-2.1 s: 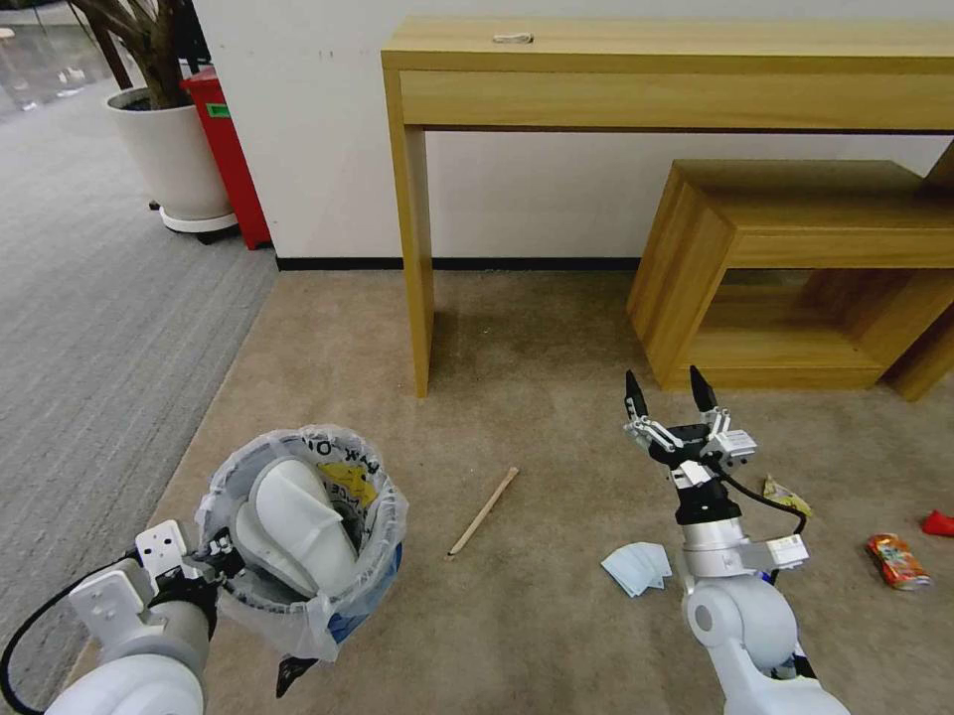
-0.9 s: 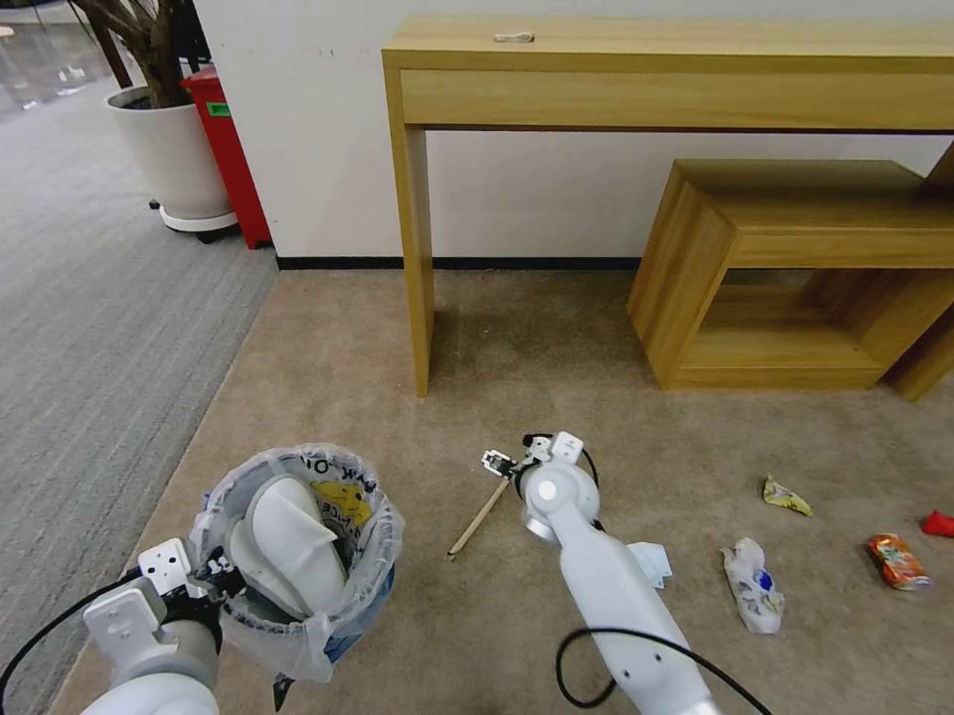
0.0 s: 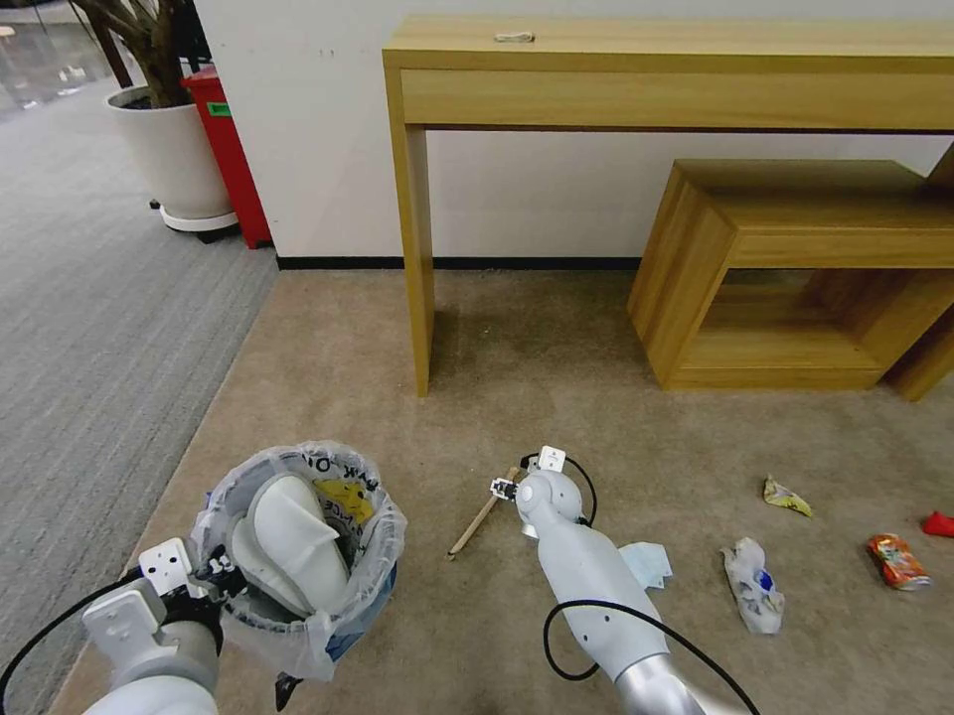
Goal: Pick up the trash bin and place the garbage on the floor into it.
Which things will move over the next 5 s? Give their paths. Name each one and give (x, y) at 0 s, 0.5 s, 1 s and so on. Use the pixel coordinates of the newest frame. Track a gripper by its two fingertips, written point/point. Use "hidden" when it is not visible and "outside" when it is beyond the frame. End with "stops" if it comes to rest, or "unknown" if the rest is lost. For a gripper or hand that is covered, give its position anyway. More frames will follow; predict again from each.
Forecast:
trash bin with plastic liner: (300, 556) (297, 553) (296, 553) (295, 554) (295, 554) (297, 555) (299, 557) (300, 559) (301, 559) (313, 561) (333, 565)
wooden stick: (483, 512) (483, 512) (483, 512) (483, 512) (483, 512) (483, 512) (483, 512) (483, 512) (482, 512) (458, 486) (419, 441)
robot's right gripper: (545, 502)/(501, 486) (530, 510)/(501, 501) (517, 501)/(502, 498) (512, 495)/(476, 489) (513, 495)/(478, 490) (506, 497)/(485, 495) (504, 492)/(474, 490) (514, 495)/(472, 494) (505, 495)/(481, 494) (493, 496)/(489, 496) (446, 466)/(446, 466)

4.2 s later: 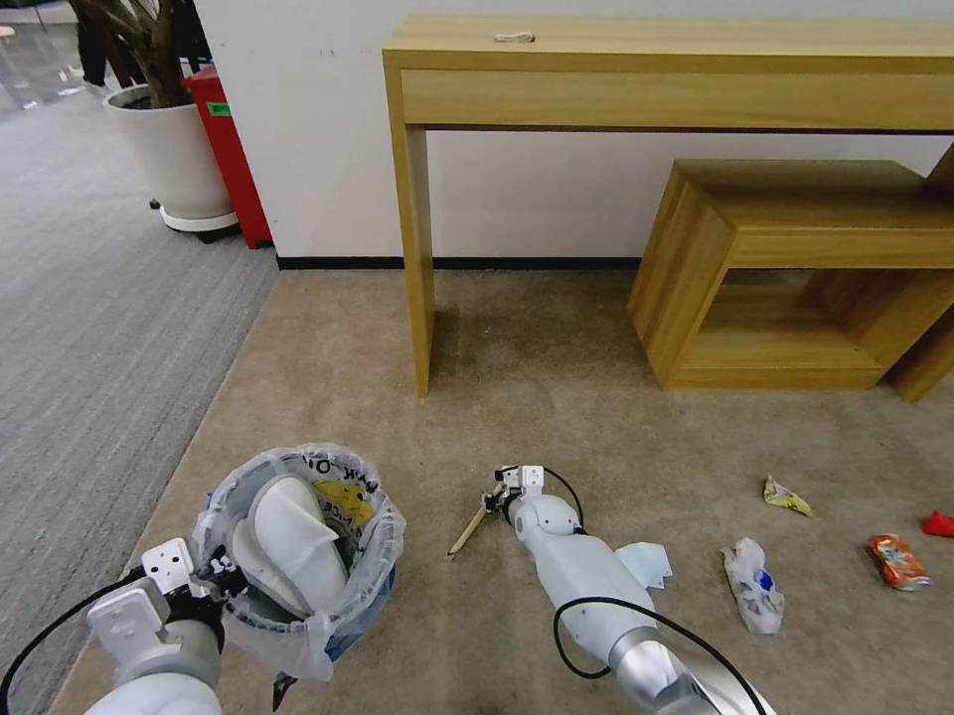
trash bin with plastic liner: (301, 559) (321, 563) (341, 567) (361, 570) (371, 574) (368, 573) (362, 563) (350, 539) (336, 527) (322, 504) (322, 500)
wooden stick: (481, 512) (443, 468) (404, 423) (365, 378) (324, 428) (338, 477) (356, 539) (335, 538) (318, 528) (307, 508) (307, 506)
robot's left gripper: (222, 551)/(223, 551) (225, 553)/(225, 553) (243, 554)/(243, 554) (290, 559)/(290, 559) (297, 555)/(297, 555) (291, 557)/(292, 557) (287, 552)/(287, 552) (278, 531)/(278, 531) (258, 518)/(258, 518) (247, 496)/(248, 496) (248, 496)/(249, 496)
robot's right gripper: (500, 495)/(485, 495) (485, 491)/(482, 491) (433, 424)/(433, 424) (351, 371)/(351, 372) (322, 425)/(322, 425) (325, 441)/(323, 444) (355, 450)/(338, 479) (553, 319)/(497, 347) (771, 344)/(692, 354) (839, 349)/(746, 356) (826, 352)/(735, 360)

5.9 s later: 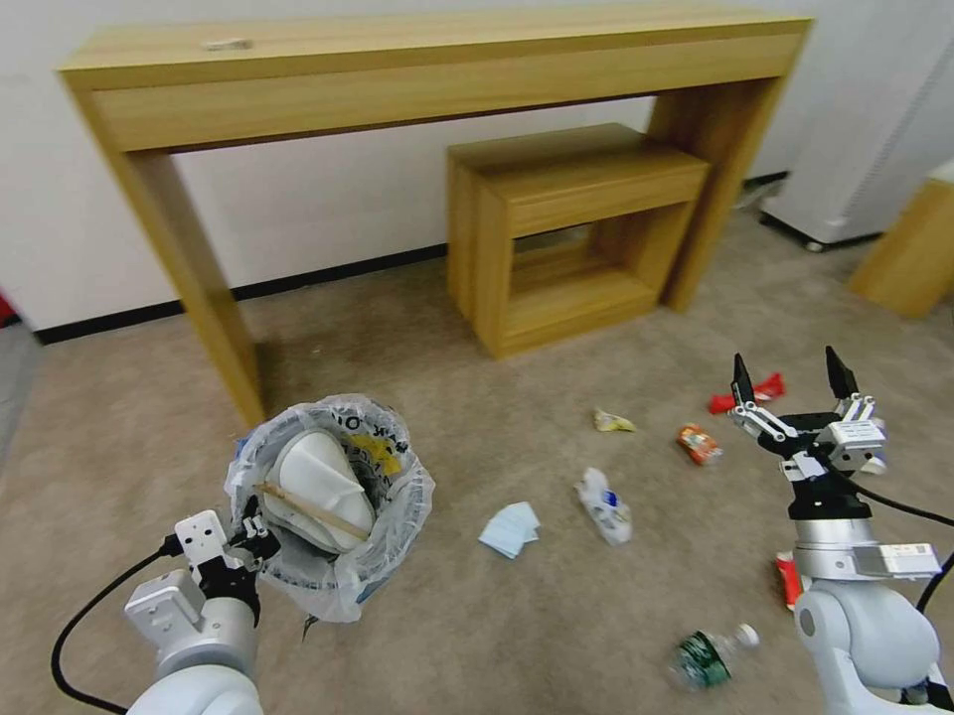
trash bin with plastic liner: (329, 505) (329, 504) (326, 501) (324, 500) (322, 500) (322, 500) (326, 500) (324, 502) (322, 503) (328, 509) (364, 530)
wooden stick: (315, 509) (315, 509) (312, 507) (310, 506) (309, 506) (309, 506) (313, 508) (312, 509) (309, 511) (316, 517) (348, 534)
plastic bottle with green label: (711, 657) (669, 628) (660, 623) (660, 623) (660, 623) (660, 623) (660, 623) (660, 623) (661, 623) (657, 556) (564, 396)
crumpled white plastic bag: (605, 505) (560, 495) (552, 493) stops
light blue face mask: (510, 529) (470, 528) (462, 527) stops
robot's left gripper: (255, 501)/(255, 501) (256, 499)/(256, 499) (253, 497)/(253, 497) (246, 496)/(246, 496) (247, 498)/(247, 497) (248, 499)/(248, 499) (253, 500)/(253, 500) (249, 502)/(249, 502) (247, 503)/(248, 503) (251, 507)/(251, 506) (297, 527)/(298, 527)
robot's right gripper: (829, 352)/(737, 360) (819, 356)/(729, 363) (782, 423)/(707, 407) (714, 568)/(647, 550) (669, 639)/(609, 613) (660, 639)/(604, 609) (665, 631)/(610, 600) (669, 637)/(615, 606) (673, 639)/(637, 619) (655, 574)/(648, 571) (552, 394)/(549, 394)

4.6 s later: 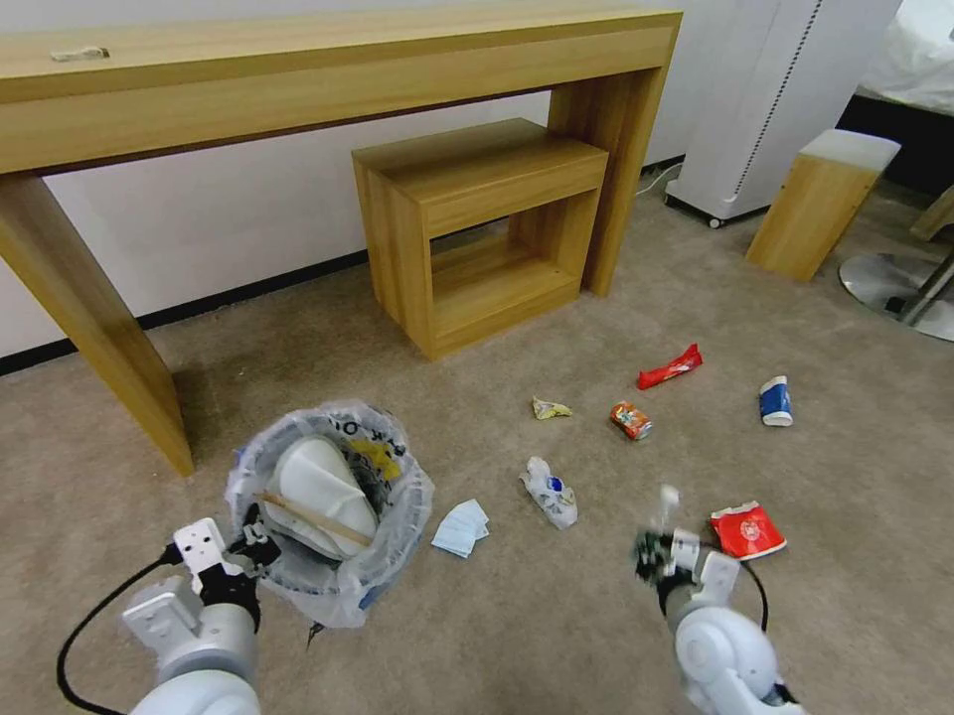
trash bin with plastic liner: (329, 511) (373, 535) (379, 532) (380, 530) (380, 526) (377, 525) stops
wooden stick: (317, 518) (356, 538) (367, 534) (365, 531) (362, 529) stops
plastic bottle with green label: (656, 539) (541, 361) (424, 440) (427, 455) (490, 468) (537, 489) hidden (575, 433) stops
crumpled white plastic bag: (552, 493) (552, 493) (552, 493) (552, 493) (552, 493) (556, 489) (566, 480) stops
robot's left gripper: (260, 511)/(260, 511) (305, 527)/(306, 527) (314, 521)/(314, 520) (310, 517)/(310, 517) (309, 518)/(310, 518) (306, 516)/(306, 516) stops
robot's right gripper: (645, 536)/(640, 535) (517, 386)/(515, 387) (403, 475)/(402, 477) (433, 470)/(415, 501) (460, 462)/(430, 518) (499, 438)/(458, 473) (608, 435)/(555, 439) (613, 444)/(565, 452) (615, 477)/(568, 474) (607, 482)/(562, 480) (599, 484)/(575, 484)

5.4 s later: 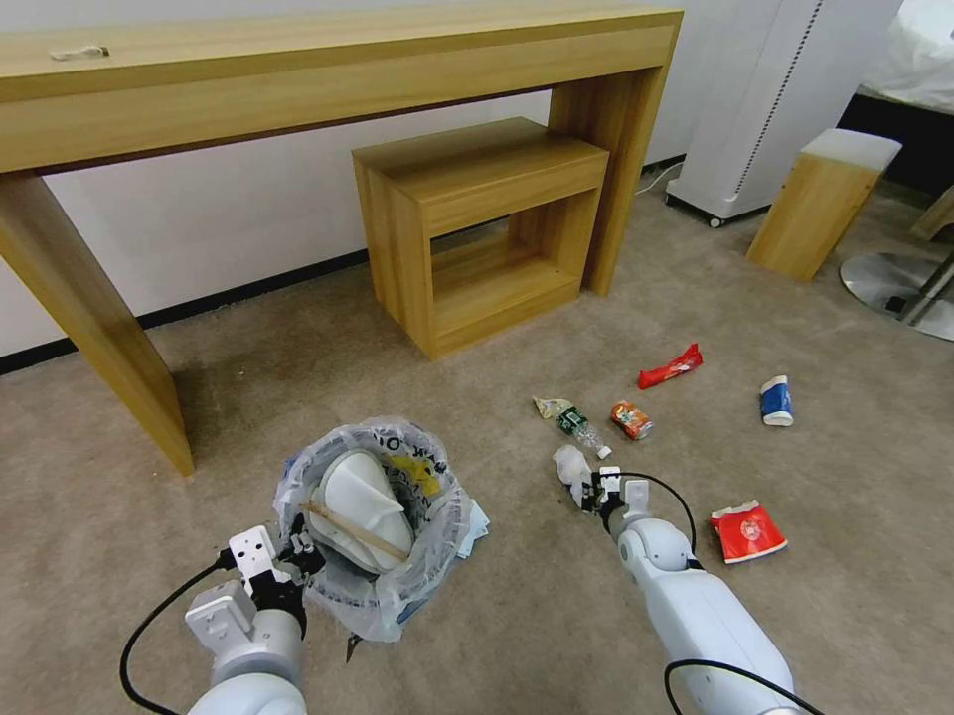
trash bin with plastic liner: (373, 527) (373, 529) (379, 532) (377, 530) (374, 529) (369, 528) (354, 527) stops
wooden stick: (356, 530) (356, 533) (361, 536) (361, 533) (358, 533) (350, 534) (327, 538) (318, 538) stops
crumpled white plastic bag: (575, 475) (574, 427) (458, 350) (379, 454) (382, 497) (377, 509) (364, 540) (361, 552) stops
robot's left gripper: (301, 519)/(302, 519) (301, 521)/(302, 521) (308, 524)/(308, 524) (306, 522)/(306, 522) (304, 520)/(304, 520) (298, 519)/(298, 519) (275, 520)/(276, 520) stops
robot's right gripper: (588, 484)/(585, 484) (583, 433)/(583, 433) (472, 380)/(472, 380) (413, 473)/(413, 473) (428, 491)/(418, 516) (485, 412)/(449, 465) (618, 398)/(562, 412) (551, 471)/(507, 477) (523, 495)/(483, 499) (500, 499)/(463, 507) (487, 511)/(457, 520)

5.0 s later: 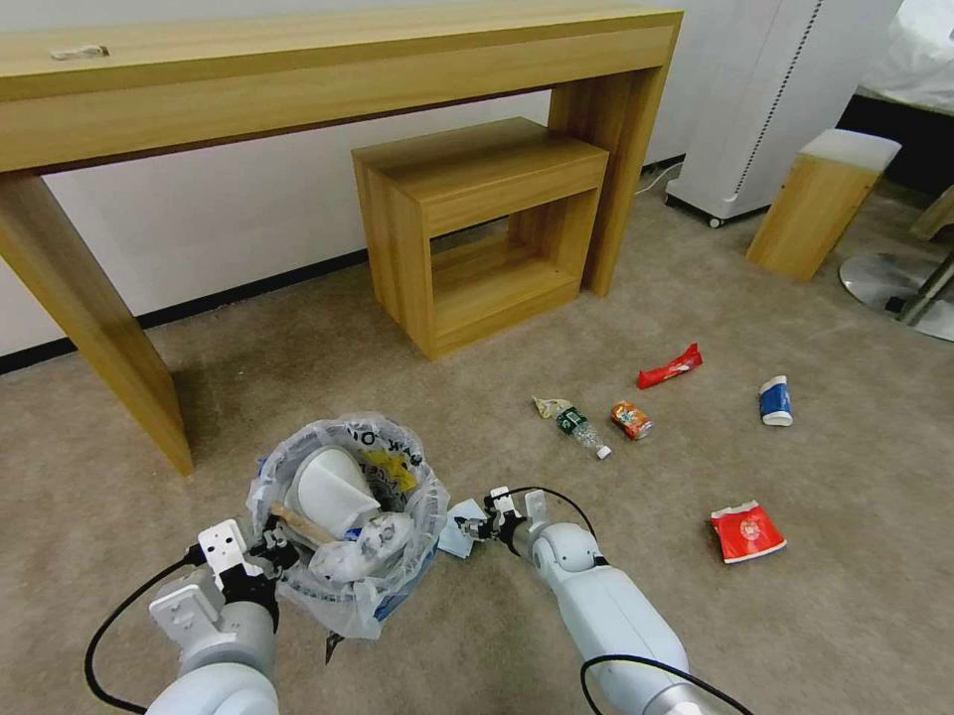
trash bin with plastic liner: (349, 524) (346, 524) (349, 523) (350, 523) (358, 526) (363, 528) (361, 526) (366, 541) (383, 584) (376, 562) (383, 557)
wooden stick: (319, 538) (318, 537) (319, 536) (321, 537) (329, 539) (335, 540) (330, 537) (333, 550) (344, 587) (335, 563) (343, 557)
crumpled white plastic bag: (362, 550) (361, 549) (362, 548) (364, 549) (371, 553) (376, 555) (373, 554) (376, 570) (388, 615) (380, 593) (386, 588)
light blue face mask: (462, 527) (462, 527) (467, 523) (466, 503) (401, 493) (354, 487) (379, 497) (400, 518) (416, 559) (408, 538) (416, 533)
robot's left gripper: (276, 518)/(276, 518) (274, 519)/(274, 519) (277, 518)/(277, 518) (276, 517)/(276, 517) (292, 524)/(292, 523) (294, 522)/(294, 522) (292, 519)/(292, 519) (279, 525)/(279, 525) (307, 565)/(307, 564) (301, 541)/(301, 541) (308, 535)/(308, 535)
robot's right gripper: (487, 511)/(457, 520) (473, 513)/(449, 521) (478, 519)/(472, 521) (477, 479)/(477, 479) (429, 399)/(429, 400) (357, 489)/(357, 489) (397, 496)/(385, 529) (478, 435)/(448, 499) (671, 317)/(601, 340) (739, 356)/(664, 366) (736, 378)/(660, 387)

